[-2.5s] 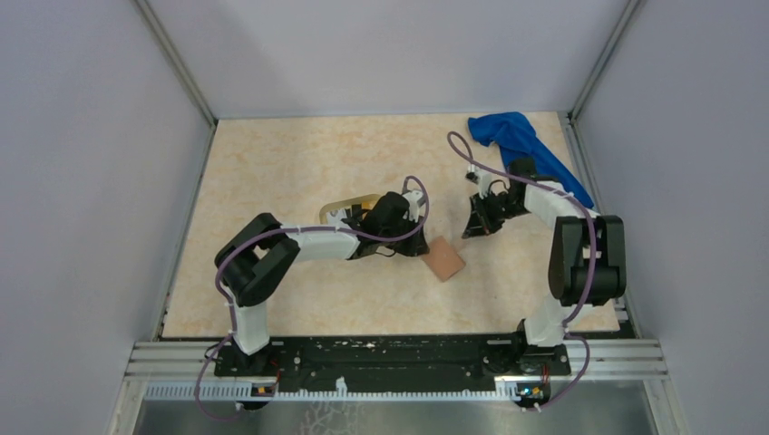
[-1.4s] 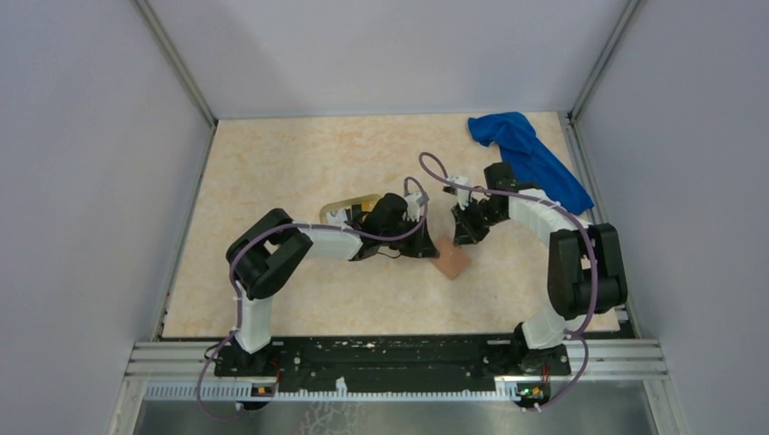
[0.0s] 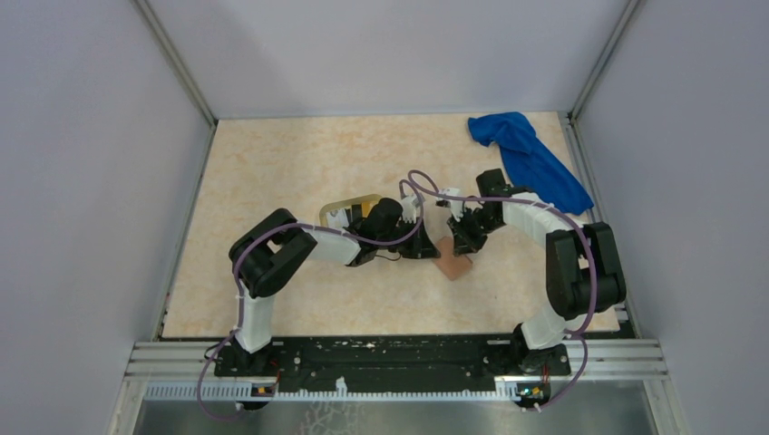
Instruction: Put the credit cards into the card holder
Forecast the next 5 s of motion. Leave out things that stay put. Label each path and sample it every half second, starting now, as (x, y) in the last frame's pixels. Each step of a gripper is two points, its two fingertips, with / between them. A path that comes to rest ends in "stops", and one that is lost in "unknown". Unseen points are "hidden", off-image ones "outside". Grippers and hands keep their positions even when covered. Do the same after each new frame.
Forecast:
robot's left gripper: (439, 255)/(439, 255) (440, 255)/(440, 255) (440, 255)/(440, 255) (440, 255)/(440, 255) (440, 255)/(440, 255) (440, 256)/(440, 256) (439, 256)/(439, 256) (431, 253)/(433, 253) (378, 220)/(401, 234) (322, 236)/(350, 237) (311, 243)/(333, 235)
robot's right gripper: (454, 254)/(454, 254) (455, 254)/(455, 254) (456, 255)/(456, 255) (453, 257)/(453, 257) (452, 260)/(452, 259) (450, 260)/(451, 260) (449, 265)/(449, 265) (446, 258)/(450, 249) (459, 259)/(470, 223) (458, 303)/(449, 266) (456, 298)/(446, 263)

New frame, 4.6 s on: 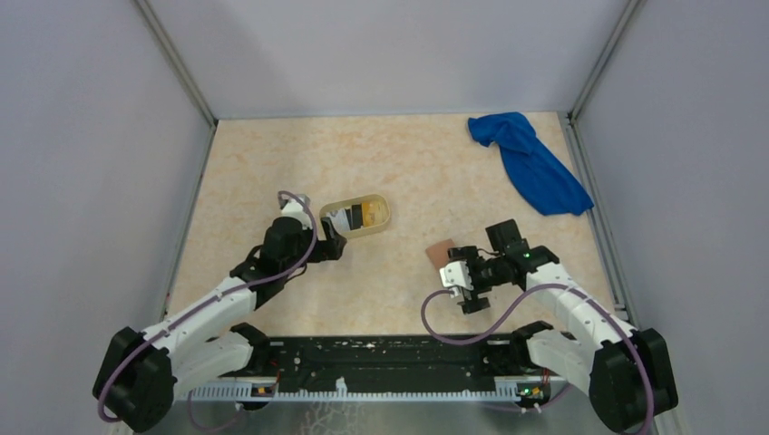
brown leather card holder: (447, 260) (446, 257) (443, 251) hidden hidden hidden hidden (494, 180) stops
tan oval tray with cards: (356, 216) (356, 216) (356, 216) (373, 194) (393, 160) (408, 155) (419, 159) stops
robot's left gripper: (316, 240)/(343, 238) (313, 244)/(333, 234) (322, 233)/(336, 221) (338, 212)/(343, 208) (368, 172)/(370, 169) (386, 168)/(389, 164) (384, 171)/(402, 154) (357, 161)/(379, 160) (342, 185)/(361, 196) (331, 190)/(351, 204) (330, 195)/(350, 207)
robot's right gripper: (457, 302)/(447, 266) (457, 295)/(447, 262) (451, 275)/(446, 256) (442, 240)/(442, 225) (458, 188)/(460, 177) (485, 198)/(491, 184) (478, 202)/(490, 177) (490, 179)/(519, 162) (498, 169)/(534, 166) (501, 160)/(537, 160) (501, 162)/(536, 162)

